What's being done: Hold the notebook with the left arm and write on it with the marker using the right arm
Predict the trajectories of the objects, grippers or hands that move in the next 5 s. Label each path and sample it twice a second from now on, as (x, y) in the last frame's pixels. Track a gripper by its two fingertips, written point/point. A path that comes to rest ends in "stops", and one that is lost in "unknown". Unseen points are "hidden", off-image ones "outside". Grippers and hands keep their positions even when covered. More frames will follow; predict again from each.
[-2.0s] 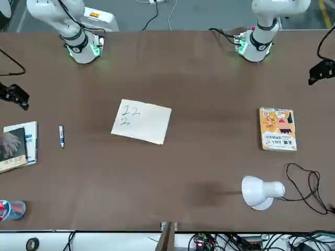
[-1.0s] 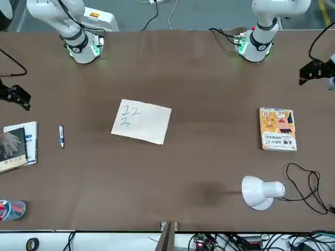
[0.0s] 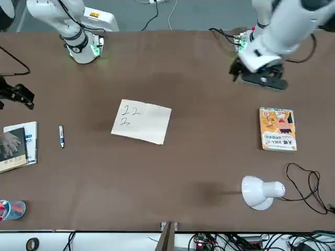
left gripper: (32, 109)/(2, 109) (33, 109)/(3, 108) (33, 109)/(3, 108) (33, 109)/(3, 108) (33, 110)/(3, 108) (34, 109)/(5, 107) (35, 107)/(6, 106) (35, 107)/(6, 105) (38, 106)/(10, 105) (40, 106)/(12, 105) (40, 105)/(13, 105)
right gripper: (233, 81)/(262, 83) (199, 79)/(228, 81) (167, 78)/(197, 80) (154, 85)/(182, 86) (150, 95)/(175, 96) (147, 103)/(170, 105) (146, 107)/(168, 109) (148, 111)/(169, 113) (155, 122)/(175, 124) (159, 125)/(178, 128) (159, 126)/(178, 129)

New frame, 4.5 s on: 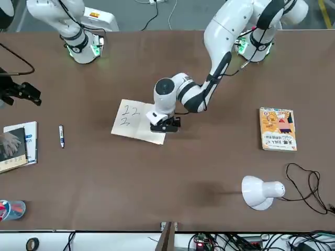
left gripper: (40, 106)/(12, 105) (40, 105)/(13, 105) (41, 105)/(14, 105) (42, 105)/(14, 105) (42, 105)/(15, 105) (43, 105)/(16, 105) (42, 104)/(16, 104) (41, 103)/(16, 104) (39, 103)/(16, 103) (39, 114)/(16, 115) (38, 128)/(17, 130)

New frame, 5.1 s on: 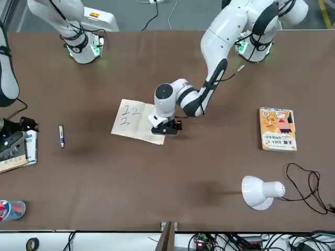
left gripper: (38, 131)/(17, 133) (48, 132)/(27, 134) (57, 133)/(38, 135) (65, 131)/(46, 134) (65, 131)/(47, 134) (63, 133)/(46, 135) (64, 134)/(47, 136) (66, 134)/(49, 136) (68, 135)/(52, 137) stops

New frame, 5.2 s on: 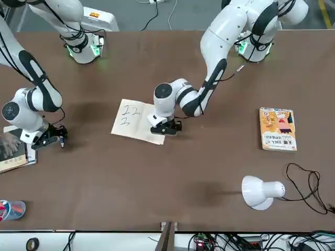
white and blue marker: (62, 136) (60, 137) (59, 137) (61, 136) (73, 131) (88, 126) (104, 122) (110, 119) (115, 115) (121, 111) (128, 108)
left gripper: (66, 138)/(55, 139) (64, 139)/(56, 140) (61, 140)/(57, 141) (64, 139)/(60, 140) (75, 134)/(72, 134) (90, 130)/(88, 128) (105, 127)/(103, 124) (111, 124)/(109, 122) (116, 120)/(114, 118) (123, 116)/(121, 114) (130, 113)/(128, 111)

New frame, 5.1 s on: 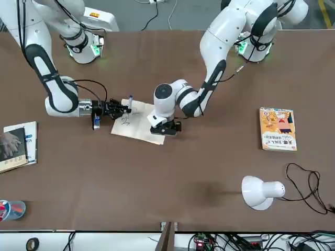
white and blue marker: (130, 107) (130, 102) (131, 100) (132, 97) (131, 98) (131, 98) (130, 99) (130, 98) (131, 98) (132, 97) (133, 96)
left gripper: (131, 112)/(129, 110) (131, 107)/(129, 105) (132, 104)/(131, 102) (133, 101)/(131, 99) (133, 102)/(131, 100) (132, 103)/(131, 101) (132, 103)/(130, 101) (132, 103)/(130, 101) (132, 103)/(131, 100) (133, 102)/(132, 99) (135, 100)/(133, 98)

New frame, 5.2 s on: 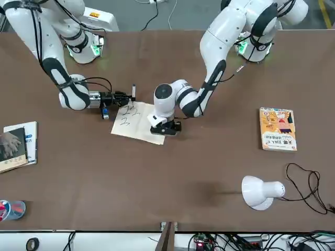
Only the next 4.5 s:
white and blue marker: (133, 96) (134, 96) (135, 97) (135, 98) (135, 101) (132, 103) (129, 104) (129, 104) (131, 104) (133, 104)
left gripper: (135, 100)/(133, 98) (135, 101)/(134, 99) (137, 101)/(135, 99) (137, 103)/(135, 101) (136, 106)/(135, 104) (133, 108)/(131, 106) (131, 109)/(129, 106) (131, 109)/(129, 106) (132, 109)/(131, 107) (135, 108)/(133, 106)

